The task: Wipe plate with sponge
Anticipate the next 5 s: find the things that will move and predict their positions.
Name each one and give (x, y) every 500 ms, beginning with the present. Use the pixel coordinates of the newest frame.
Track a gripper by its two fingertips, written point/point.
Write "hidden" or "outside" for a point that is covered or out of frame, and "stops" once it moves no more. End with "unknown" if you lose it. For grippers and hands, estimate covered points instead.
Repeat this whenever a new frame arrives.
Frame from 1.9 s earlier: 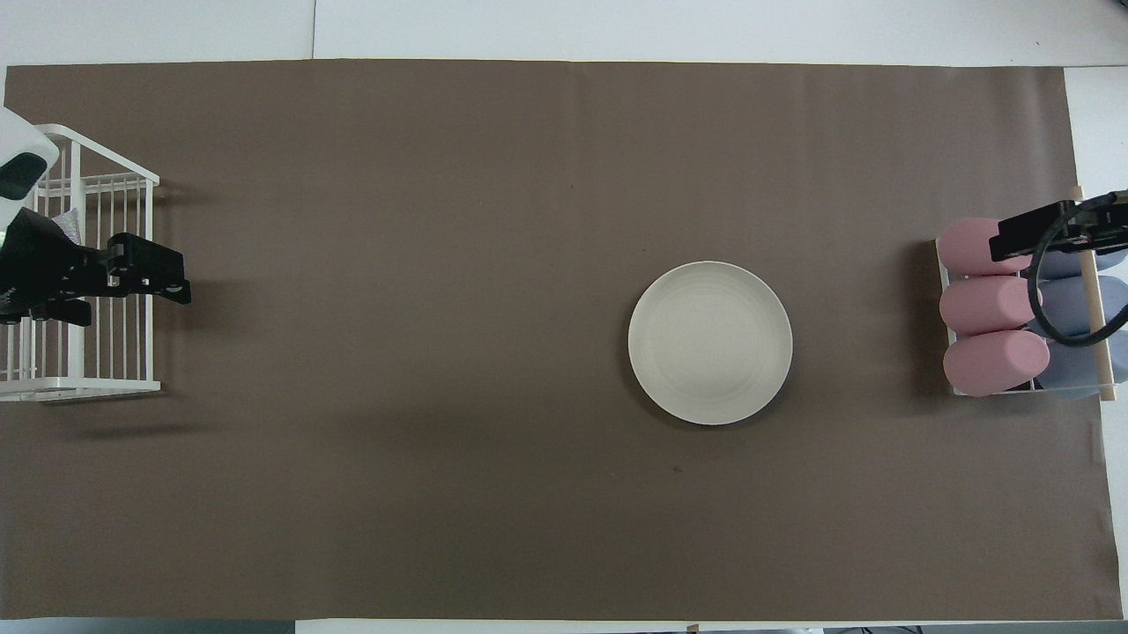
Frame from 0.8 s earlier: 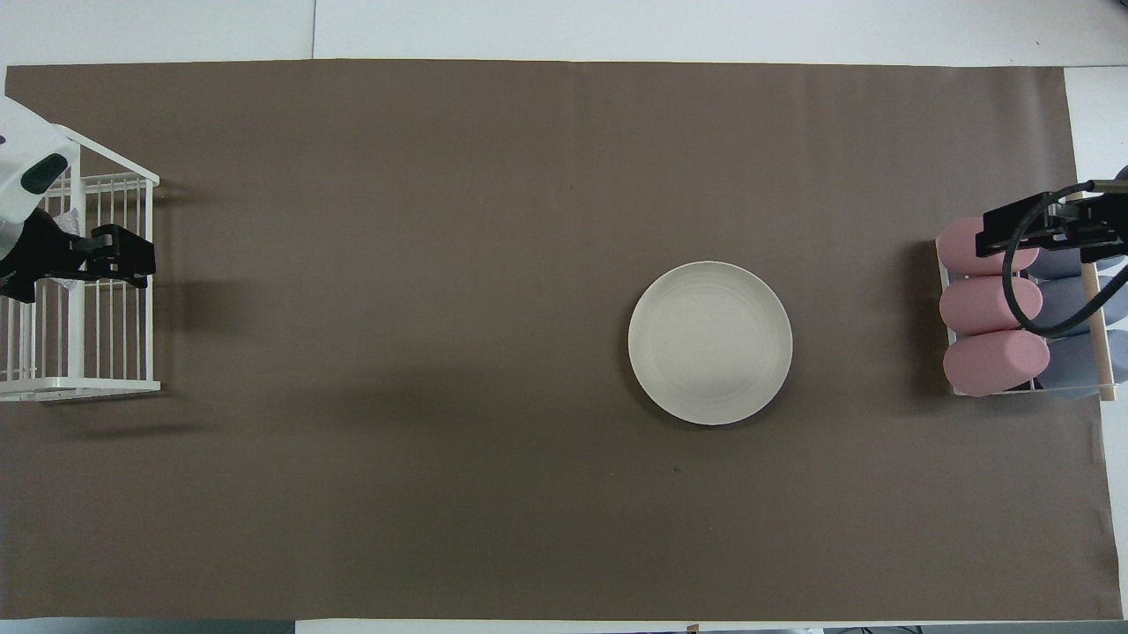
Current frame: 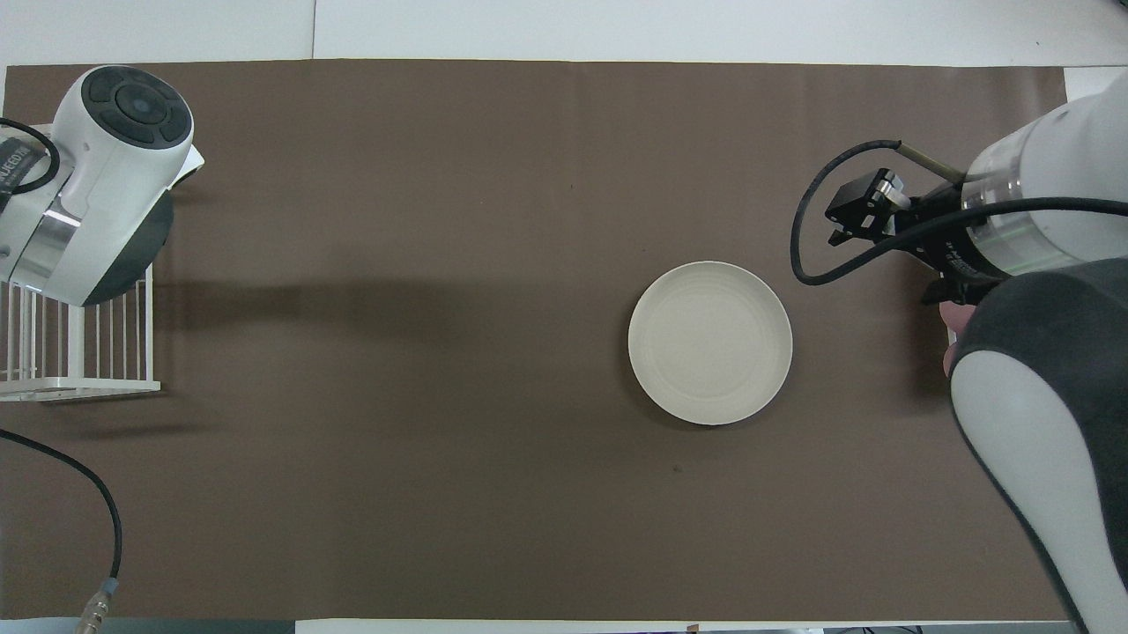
silver mesh sponge: hidden hidden hidden hidden (162, 250) (220, 252) (311, 297) (382, 336) (426, 354) (436, 359) (437, 363)
robot's left gripper: (116, 241)/(19, 228) (110, 249)/(20, 241) (67, 250)/(53, 249) (56, 236)/(50, 235) (139, 234)/(134, 236) (209, 230)/(206, 232) (301, 290)/(300, 292) (360, 328)/(360, 330) (406, 343)/(406, 345) (413, 345)/(414, 346) (416, 351)/(416, 352)
robot's right gripper: (926, 289)/(840, 236) (854, 283)/(794, 207) (814, 305)/(763, 225) (797, 313)/(757, 227) (758, 344)/(714, 260) (678, 339)/(637, 259) (575, 347)/(540, 267) (531, 350)/(493, 268) (512, 360)/(479, 279) (486, 394)/(457, 313) (482, 388)/(460, 321)

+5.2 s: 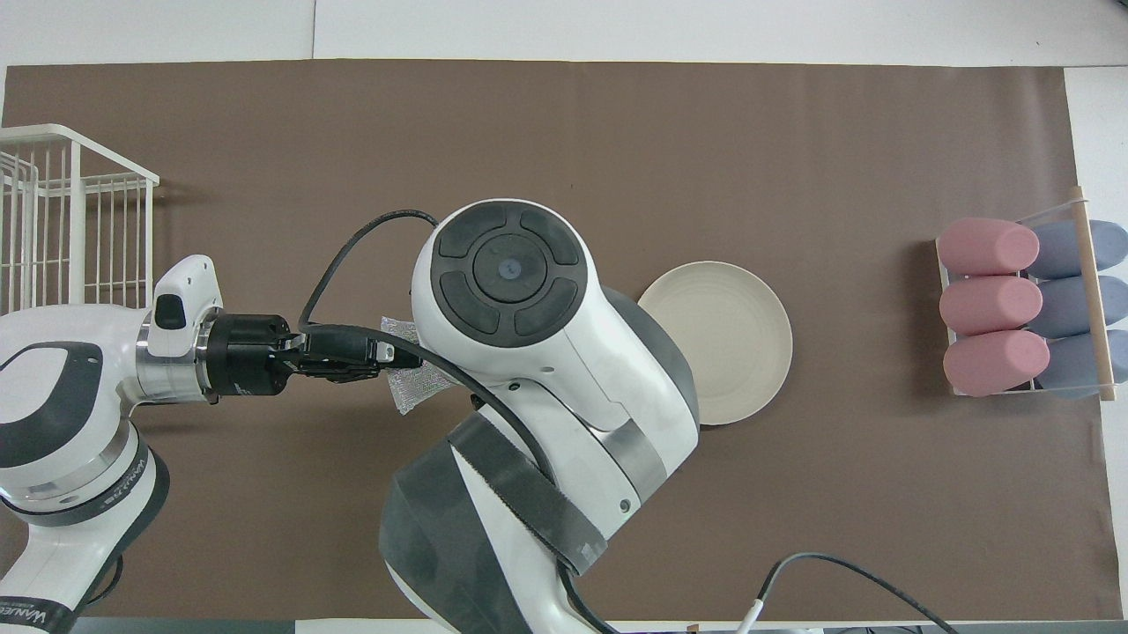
silver mesh sponge: (437, 365) (441, 367) (454, 372) (529, 357) (617, 360) (661, 384) (726, 381) (727, 371) (684, 373) (700, 360) (728, 347)
robot's left gripper: (416, 352)/(416, 353) (417, 356)/(418, 357) (427, 363)/(427, 364) (403, 356)/(410, 372) (359, 362)/(360, 380) (321, 372)/(299, 388) (267, 376)/(221, 383) (238, 372)/(181, 372) (226, 363)/(168, 363) stops
robot's right gripper: (479, 378)/(462, 328) (469, 353)/(467, 346) (480, 362)/(478, 356) (548, 353)/(546, 348) (645, 344)/(643, 340) (685, 379)/(683, 375) (740, 374)/(738, 370) (759, 357)/(757, 353) (688, 367)/(686, 363) (701, 351)/(699, 347) (759, 332)/(756, 329)

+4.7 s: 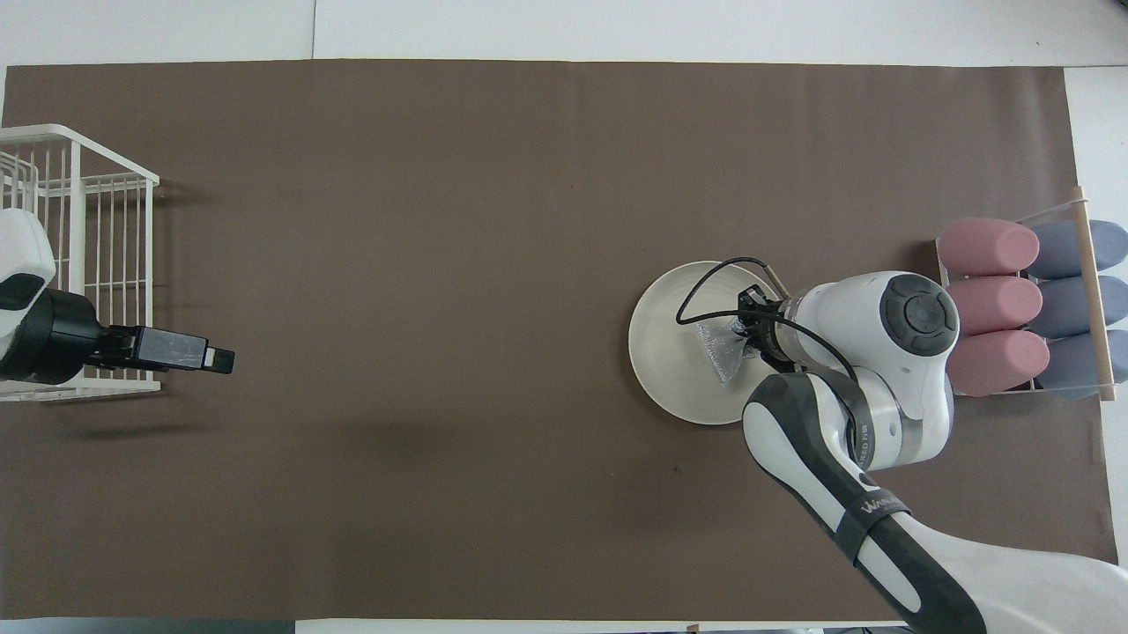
silver mesh sponge: (728, 347) (728, 347) (675, 366) (639, 365) (589, 372) (553, 380) stops
robot's left gripper: (224, 361)/(166, 361) (224, 361)/(166, 361) (224, 361)/(166, 361) (224, 361)/(166, 361) (228, 359)/(169, 359) (318, 344)/(281, 362) (439, 340)/(414, 362) (511, 364)/(483, 376) (532, 375)/(514, 381) (533, 380)/(531, 381) (529, 377)/(528, 378)
robot's right gripper: (747, 335)/(744, 332) (751, 334)/(749, 330) (674, 359)/(673, 355) (665, 348)/(663, 344) (600, 369)/(599, 363) (576, 376)/(574, 371) (576, 375)/(575, 369) (577, 374)/(576, 368) (577, 374)/(576, 368) (577, 373)/(576, 367) (586, 385)/(575, 348)

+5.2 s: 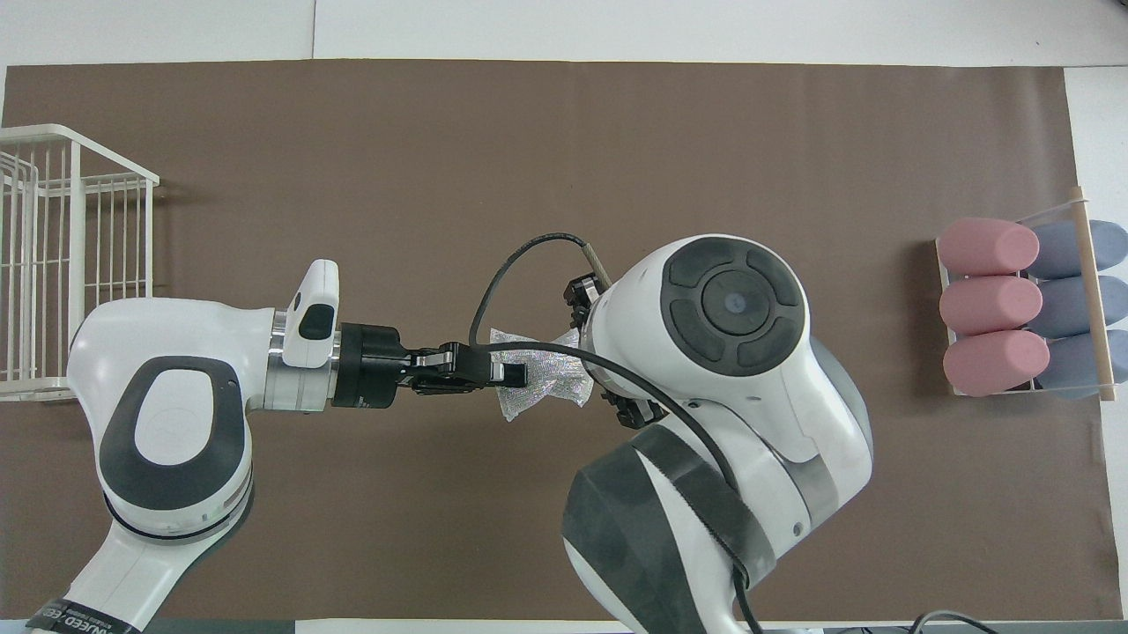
silver mesh sponge: (541, 373) (460, 372) (382, 381) hidden hidden (89, 318) (46, 257) (29, 236) (28, 236) hidden hidden
robot's left gripper: (520, 372)/(519, 373) (448, 373)/(445, 373) (381, 384)/(378, 384) (281, 392)/(276, 392) (199, 388)/(194, 387) (120, 329)/(116, 328) (63, 263)/(58, 261) (58, 249)/(54, 248) (72, 248)/(54, 243) (101, 254)/(32, 236) (127, 247)/(29, 234)
robot's right gripper: (610, 386)/(583, 325) (750, 337)/(683, 287) (880, 297)/(799, 286) (934, 306)/(854, 311) (945, 292)/(863, 300) (1003, 282)/(916, 291) (1049, 273)/(959, 283) (1069, 270)/(978, 277) stops

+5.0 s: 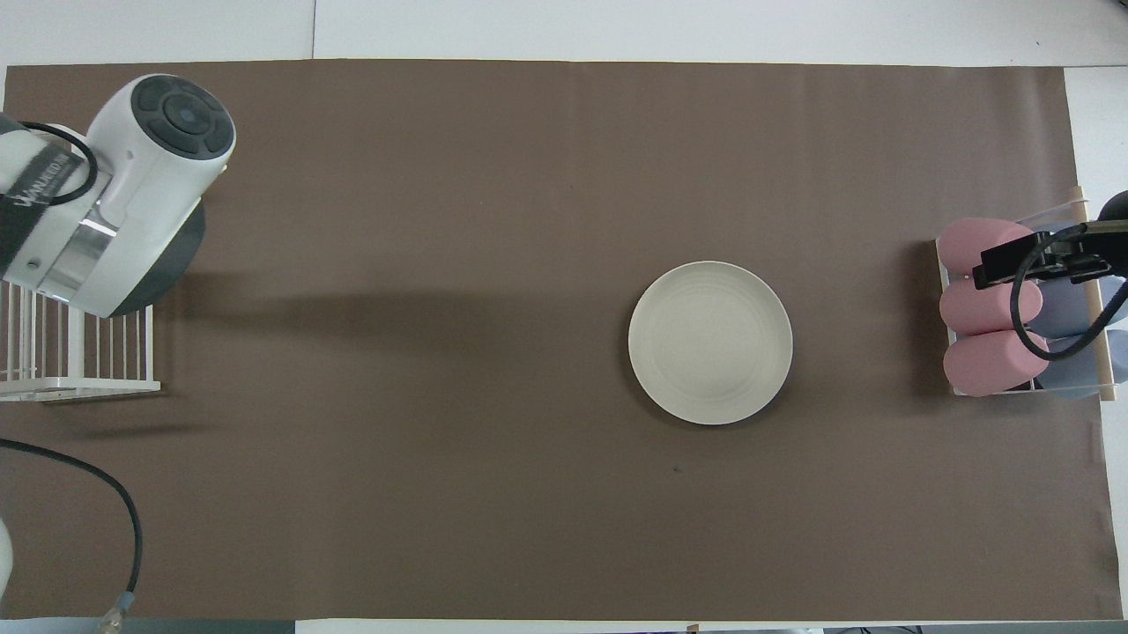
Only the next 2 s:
robot's left gripper: (126, 246)/(28, 234) (159, 248)/(59, 261) (150, 270)/(53, 301) (172, 289)/(74, 315) (182, 287)/(90, 310)

